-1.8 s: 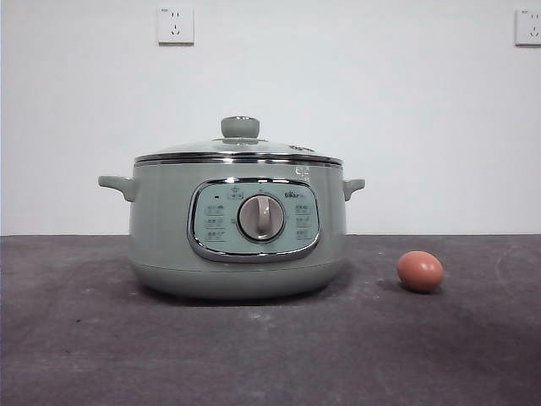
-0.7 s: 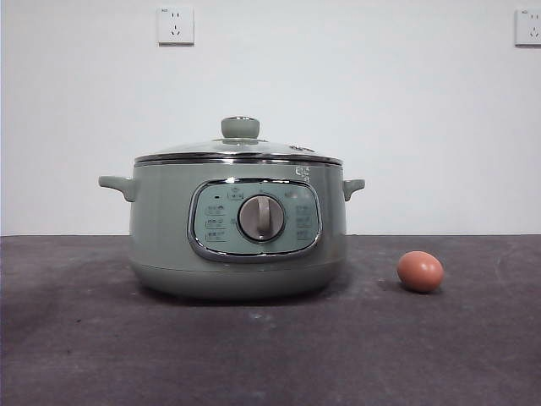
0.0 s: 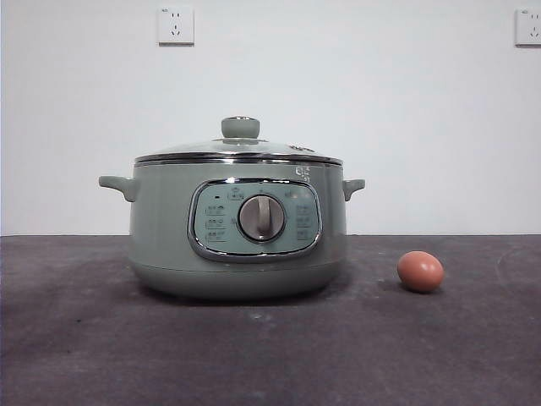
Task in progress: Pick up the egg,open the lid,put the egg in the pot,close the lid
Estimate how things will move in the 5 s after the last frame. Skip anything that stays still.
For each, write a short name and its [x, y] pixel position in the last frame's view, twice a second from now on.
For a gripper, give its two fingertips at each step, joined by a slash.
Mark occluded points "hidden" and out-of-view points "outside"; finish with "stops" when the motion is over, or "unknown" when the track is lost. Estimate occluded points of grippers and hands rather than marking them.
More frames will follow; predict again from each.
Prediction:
brown egg: [420, 271] [420, 271] [420, 271] [420, 271] [423, 271] [469, 141] [523, 28] [527, 24] [527, 24] [526, 24] [515, 19]
glass pot lid with knob: [239, 147] [239, 147] [239, 147] [239, 147] [239, 147] [239, 147] [239, 147] [239, 147] [239, 147] [240, 139] [240, 103]
left gripper: outside outside outside outside outside outside [179, 73]/[236, 42] [213, 128]/[270, 111] [218, 135]/[274, 120] [222, 119]/[265, 111] [222, 77]/[258, 71]
right gripper: outside [458, 94]/[533, 135] [395, 229]/[464, 238] [393, 272]/[459, 275] [403, 271]/[443, 271] [445, 140]/[495, 137] [506, 17]/[539, 25] [511, 12]/[539, 21] [511, 12]/[539, 21] [510, 12]/[539, 21] [498, 8]/[535, 18]

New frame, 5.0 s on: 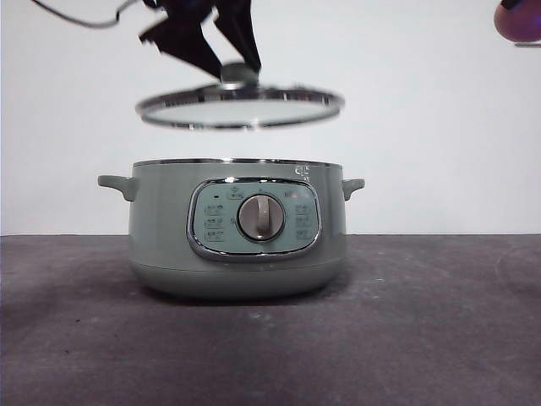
brown egg: [521, 18] [389, 43] hidden hidden hidden hidden hidden hidden hidden hidden hidden
glass pot lid with knob: [240, 103] hidden hidden hidden hidden hidden [200, 63] [226, 121] [232, 139] [241, 146] [243, 147]
left gripper: [222, 77]/[258, 71] outside outside outside outside outside outside [212, 92]/[250, 92] [219, 113]/[255, 110] [227, 128]/[262, 125] [227, 130]/[262, 127]
right gripper: [504, 7]/[539, 16] [367, 36]/[410, 53] [282, 145]/[324, 152] [230, 216]/[277, 217] [286, 133]/[346, 131] [364, 7]/[431, 0] outside outside outside outside outside

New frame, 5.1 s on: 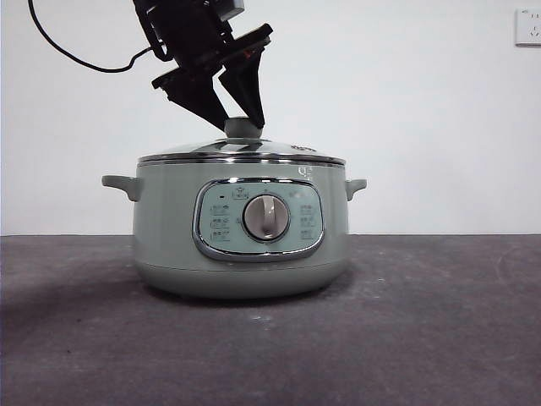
left gripper: [227, 130]/[262, 127] [218, 126]/[273, 111] [173, 3]/[230, 0] outside outside outside outside outside outside outside outside

